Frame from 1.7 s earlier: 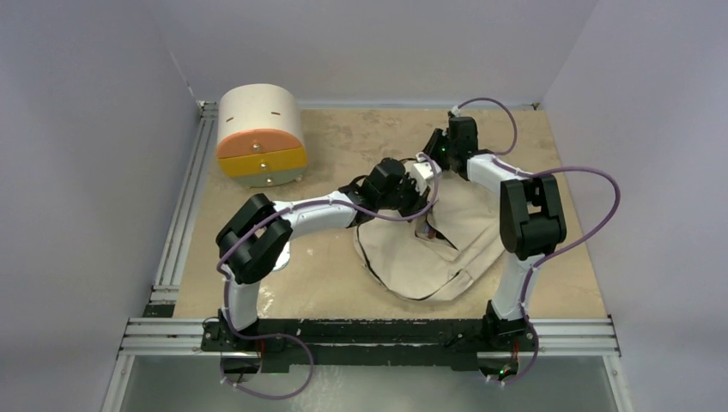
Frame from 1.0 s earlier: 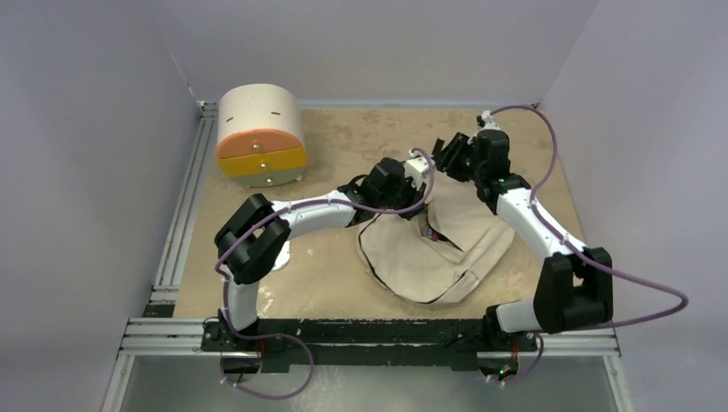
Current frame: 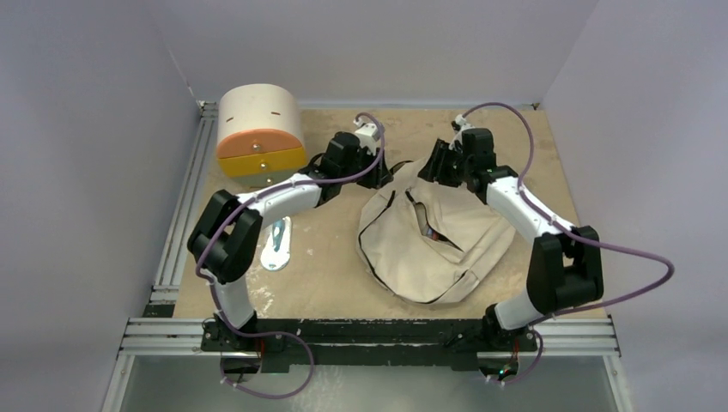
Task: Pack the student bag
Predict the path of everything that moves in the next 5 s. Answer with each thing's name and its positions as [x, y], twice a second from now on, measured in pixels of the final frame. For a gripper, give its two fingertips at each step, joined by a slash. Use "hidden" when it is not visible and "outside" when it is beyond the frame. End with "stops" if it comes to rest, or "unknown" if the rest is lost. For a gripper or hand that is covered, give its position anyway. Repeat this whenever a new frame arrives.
robot's left gripper: [386, 176]/[393, 178] [376, 191]/[383, 193] [376, 192]/[383, 194] [377, 193]/[384, 195] [377, 194]/[384, 196] [379, 198]/[387, 200] [379, 198]/[387, 200] [379, 198]/[387, 200] [379, 198]/[386, 199] [386, 188]/[398, 192] [397, 190]/[409, 193]
robot's right gripper: [420, 174]/[432, 177] [407, 188]/[418, 190] [404, 193]/[412, 194] [406, 195]/[408, 196] [408, 182]/[408, 182] [410, 183]/[416, 184] [401, 194]/[411, 194] [403, 194]/[403, 194] [407, 180]/[407, 180] stops

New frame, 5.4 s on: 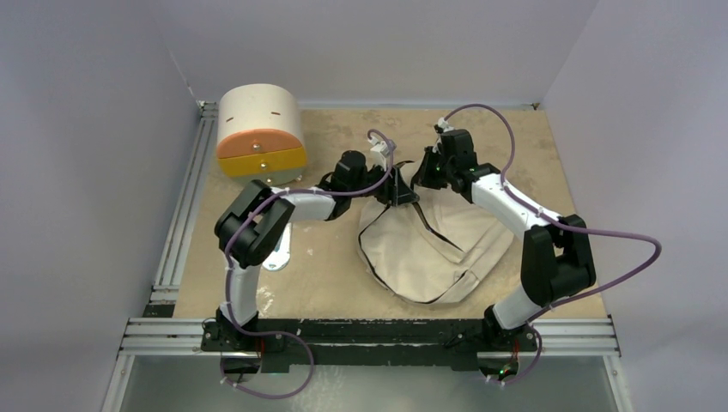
beige backpack: [433, 234] [433, 234] [433, 234] [433, 234] [433, 234] [433, 234] [433, 234] [432, 233] [432, 233] [429, 230] [415, 218]
robot's left gripper: [409, 194]/[418, 197] [415, 198]/[416, 198] [416, 199]/[417, 199] [416, 199]/[417, 199] [416, 200]/[417, 201] [405, 192]/[412, 194] [385, 191]/[394, 191] [392, 193]/[401, 195] [405, 198]/[409, 200] [402, 194]/[403, 194] [390, 179]/[391, 179]
robot's right gripper: [413, 180]/[413, 180] [414, 181]/[414, 181] [410, 179]/[422, 182] [407, 184]/[417, 186] [411, 192]/[411, 192] [412, 191]/[412, 191] [412, 192]/[412, 192] [412, 186]/[412, 186] [412, 187]/[412, 187] [416, 195]/[416, 195] [418, 204]/[418, 204]

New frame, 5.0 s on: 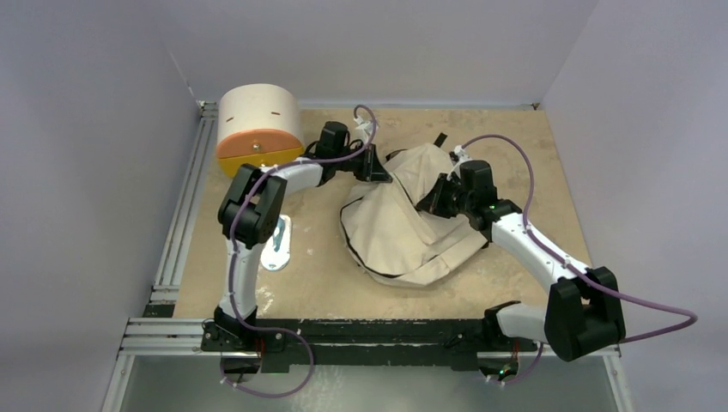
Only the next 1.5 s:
beige backpack: [414, 217] [408, 203] stops
robot's left gripper: [390, 178]/[391, 178] [391, 163]/[392, 164] [391, 161]/[392, 162] [382, 157]/[388, 159]
robot's right gripper: [419, 205]/[419, 205] [427, 212]/[427, 212] [436, 221]/[436, 221] [432, 211]/[442, 215]

